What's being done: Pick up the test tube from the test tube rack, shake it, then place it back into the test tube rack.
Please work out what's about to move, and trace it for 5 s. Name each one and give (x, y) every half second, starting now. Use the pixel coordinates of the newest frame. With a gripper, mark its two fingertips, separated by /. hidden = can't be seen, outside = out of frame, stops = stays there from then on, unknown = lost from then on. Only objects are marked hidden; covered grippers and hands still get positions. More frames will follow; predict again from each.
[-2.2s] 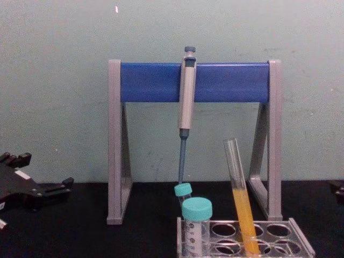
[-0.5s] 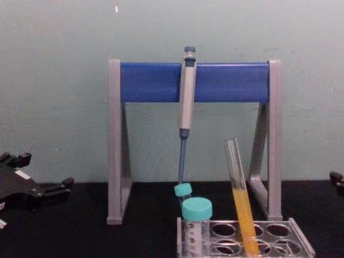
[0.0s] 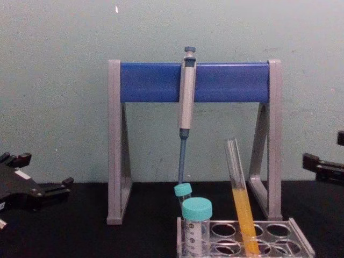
glass test tube with orange liquid: (242, 200) (242, 200) (242, 200) (242, 200) (242, 200) (242, 200) (242, 200) (243, 200) (243, 199) (259, 143) (273, 97)
robot's right gripper: (305, 160)/(339, 137) (267, 175)/(294, 146) (241, 182)/(266, 156) (225, 180)/(251, 160) (221, 184)/(248, 165) (221, 184)/(247, 165) (224, 180)/(243, 167) (232, 176)/(239, 171) (232, 176)/(239, 171) (247, 119)/(253, 116) (276, 63)/(282, 60)

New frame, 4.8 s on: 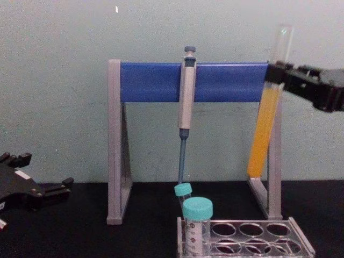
glass test tube with orange liquid: (270, 101) (277, 91) (268, 94) (291, 115) (297, 117) (283, 111) (289, 131) (317, 138) (277, 105) (276, 117) (308, 128)
robot's right gripper: (268, 72)/(274, 69) (277, 62)/(283, 59) (268, 62)/(273, 59) (293, 87)/(295, 82) (294, 90)/(299, 83) (263, 73)/(269, 69) (285, 92)/(286, 89) (310, 110)/(313, 104) (272, 78)/(278, 73) (273, 80)/(275, 77) (302, 101)/(305, 95)

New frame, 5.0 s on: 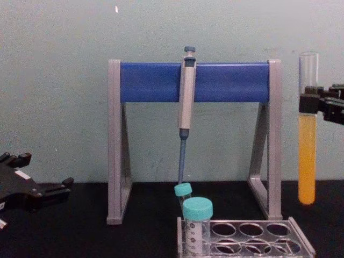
glass test tube with orange liquid: (308, 128) (285, 108) (269, 107) (293, 121) (290, 122) (278, 134) (268, 151) (259, 167) (253, 184) (250, 193) (250, 199)
robot's right gripper: (302, 101)/(305, 95) (281, 78)/(287, 75) (264, 71)/(267, 69) (293, 90)/(295, 86) (289, 87)/(293, 83) (272, 107)/(277, 102) (258, 124)/(263, 119) (251, 140)/(256, 135) (246, 156)/(251, 151) (243, 169)/(248, 163) (243, 176)/(248, 170)

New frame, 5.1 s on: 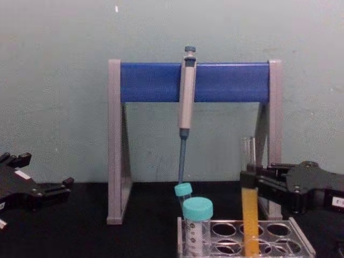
glass test tube with orange liquid: (249, 200) (249, 202) (249, 202) (247, 202) (244, 201) stops
robot's right gripper: (243, 176)/(248, 171) (242, 180)/(247, 174) (242, 180)/(247, 174) (240, 181)/(248, 172) (234, 187)/(252, 166) (233, 189)/(254, 165) (249, 149)/(273, 130) (320, 133)/outside (325, 191)/outside (325, 189)/outside (325, 188)/outside

